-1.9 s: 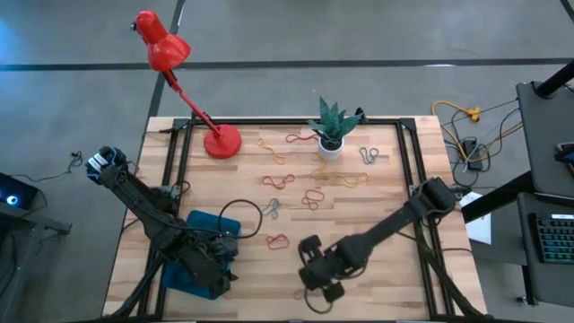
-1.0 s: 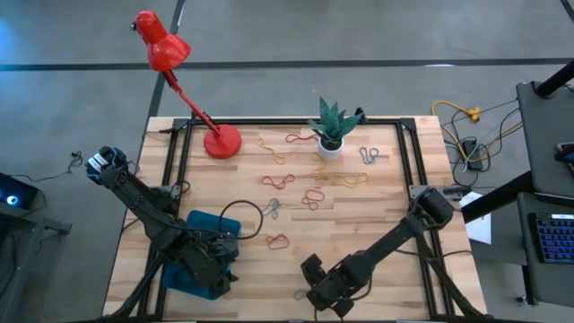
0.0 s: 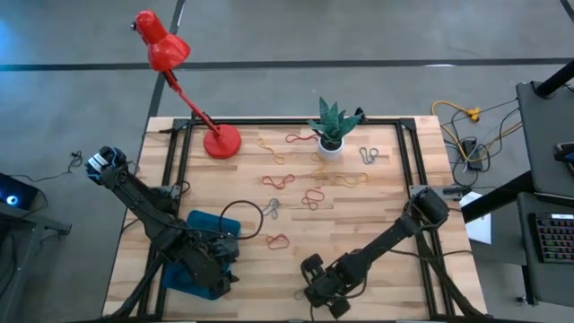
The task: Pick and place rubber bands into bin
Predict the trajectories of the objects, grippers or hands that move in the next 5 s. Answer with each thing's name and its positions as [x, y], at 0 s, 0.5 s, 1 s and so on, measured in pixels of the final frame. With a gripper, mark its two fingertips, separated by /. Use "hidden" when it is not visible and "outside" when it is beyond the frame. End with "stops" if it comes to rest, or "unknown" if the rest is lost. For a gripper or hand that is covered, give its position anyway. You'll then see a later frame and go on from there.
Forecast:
gray rubber band: [305, 293] [288, 272] [278, 260] [279, 262] [276, 261] [273, 259] [267, 257] hidden hidden hidden hidden
robot's left gripper: [237, 263]/[239, 279] [237, 262]/[240, 278] [250, 248]/[252, 266] [261, 237]/[264, 255] [268, 245]/[269, 264] [273, 244]/[273, 256] [271, 249]/[271, 249] [247, 237]/[247, 237] [202, 247]/[202, 247] [199, 248]/[202, 256] [214, 259]/[216, 269]
robot's right gripper: [314, 287]/[314, 287] [289, 269]/[289, 269] [273, 257]/[273, 257] [269, 252]/[269, 252] [269, 252]/[269, 252] [270, 252]/[270, 252] [270, 252]/[270, 252] [285, 247]/[285, 236] [300, 247]/[300, 236] [290, 257]/[288, 243] [284, 250]/[283, 236]

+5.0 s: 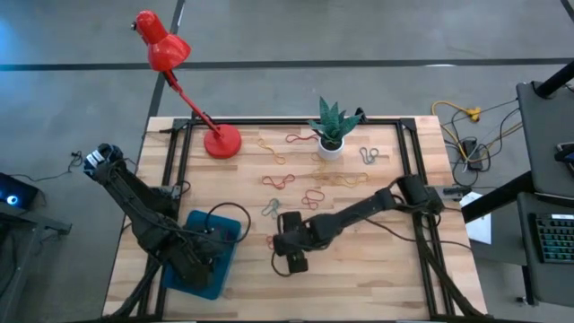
red rubber band: [278, 241] [278, 241] [278, 241] [277, 241] [240, 244] [234, 240] [236, 242] [237, 243] hidden hidden hidden
robot's left gripper: [214, 259]/[216, 269] [217, 255]/[219, 267] [218, 254]/[219, 265] [218, 253]/[220, 265] [220, 251]/[222, 262] [229, 237]/[232, 251] [232, 234]/[236, 252] [238, 232]/[241, 246] [241, 239]/[242, 244] [242, 244]/[242, 244] [212, 238]/[212, 238]
robot's right gripper: [284, 250]/[283, 236] [280, 243]/[280, 230] [280, 243]/[281, 230] [283, 242]/[283, 242] [247, 251]/[247, 251] [244, 240]/[244, 240] [243, 239]/[243, 239] [243, 241]/[243, 241] [243, 241]/[243, 241] [244, 243]/[244, 241] [253, 245]/[253, 230]

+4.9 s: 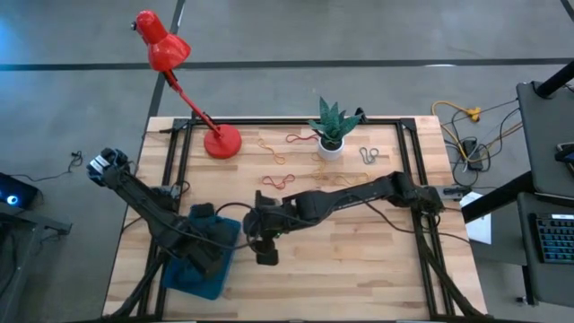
gray rubber band: hidden hidden hidden hidden hidden hidden [271, 209] [270, 209] [250, 213] [240, 217] [231, 217]
robot's left gripper: [224, 237]/[224, 237] [197, 245]/[198, 246] [200, 246]/[204, 259] [201, 241]/[204, 252] [205, 224]/[208, 234] [206, 221]/[209, 231] [206, 222]/[210, 231] [207, 223]/[211, 232] [206, 223]/[210, 232] [211, 215]/[214, 225] [217, 206]/[220, 218]
robot's right gripper: [250, 245]/[250, 231] [265, 244]/[265, 230] [274, 243]/[273, 229] [279, 226]/[272, 214] [274, 212]/[269, 200] [279, 212]/[274, 201] [279, 218]/[276, 211] [278, 213]/[278, 212] [253, 216]/[253, 216] [240, 213]/[240, 213] [235, 214]/[235, 214]

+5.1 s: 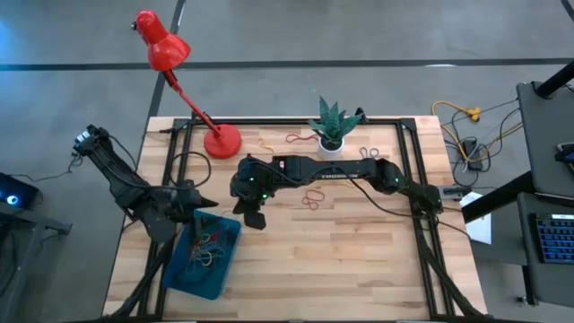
gray rubber band: [230, 216] [230, 217] [230, 218] [227, 219] [205, 233] [198, 246] [197, 249] [199, 247] stops
robot's left gripper: [219, 205]/[222, 217] [229, 208]/[231, 221] [231, 211]/[232, 215] [231, 214]/[231, 214] [205, 237]/[205, 237] [188, 250]/[188, 250] [201, 254]/[201, 254] [201, 246]/[203, 253] [192, 259]/[192, 276] [202, 235]/[202, 248] [206, 209]/[207, 219]
robot's right gripper: [234, 213]/[234, 213] [232, 213]/[232, 213] [233, 215]/[233, 215] [238, 215]/[238, 213] [243, 210]/[245, 199] [285, 204]/[286, 193] [296, 214]/[295, 203] [323, 219]/[323, 207] [332, 232]/[335, 222] [357, 200]/[364, 194] [369, 163]/[376, 162]

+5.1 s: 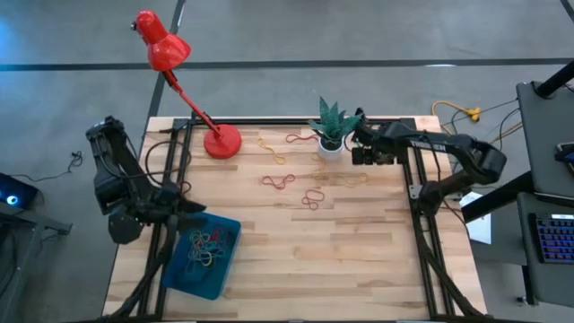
gray rubber band: hidden [369, 156] [368, 157] [365, 157] [366, 158] [366, 158] [365, 161] [364, 164] [363, 167] [338, 186] [297, 186]
robot's left gripper: [207, 209]/[208, 219] [209, 212]/[211, 224] [209, 213]/[211, 224] [209, 213]/[211, 223] [209, 213]/[211, 223] [209, 213]/[211, 223] [209, 213]/[211, 223] [209, 212]/[211, 222] [209, 211]/[211, 222] [209, 211]/[210, 222] [211, 189]/[215, 202]
robot's right gripper: [372, 162]/[379, 162] [372, 162]/[378, 163] [371, 159]/[376, 160] [372, 156]/[376, 157] [372, 156]/[376, 158] [373, 159]/[376, 159] [370, 163]/[372, 163] [369, 165]/[369, 165] [360, 161]/[360, 161] [336, 173]/[336, 173] [304, 183]/[304, 183]

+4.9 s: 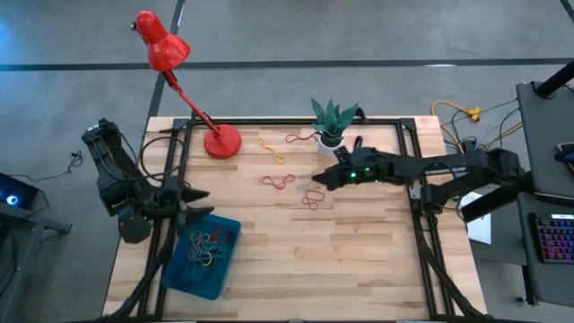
gray rubber band: [307, 185] [256, 192] [232, 201] [227, 205] [228, 208] [229, 210] [230, 211] [230, 211] [227, 216] [214, 235] [197, 251]
robot's left gripper: [210, 194]/[214, 207] [216, 186]/[221, 199] [214, 203]/[218, 216] [220, 211]/[224, 224] [224, 208]/[229, 222] [227, 203]/[233, 218] [234, 207]/[238, 218] [238, 212]/[238, 213] [235, 212]/[235, 213] [214, 232]/[214, 232] [188, 267]/[188, 267]
robot's right gripper: [311, 178]/[311, 178] [260, 192]/[260, 192] [230, 201]/[230, 201] [226, 204]/[226, 204] [226, 208]/[226, 208] [226, 212]/[226, 212] [226, 211]/[226, 211] [226, 212]/[226, 212] [231, 215]/[233, 213] [234, 219]/[238, 212] [249, 223]/[254, 215]

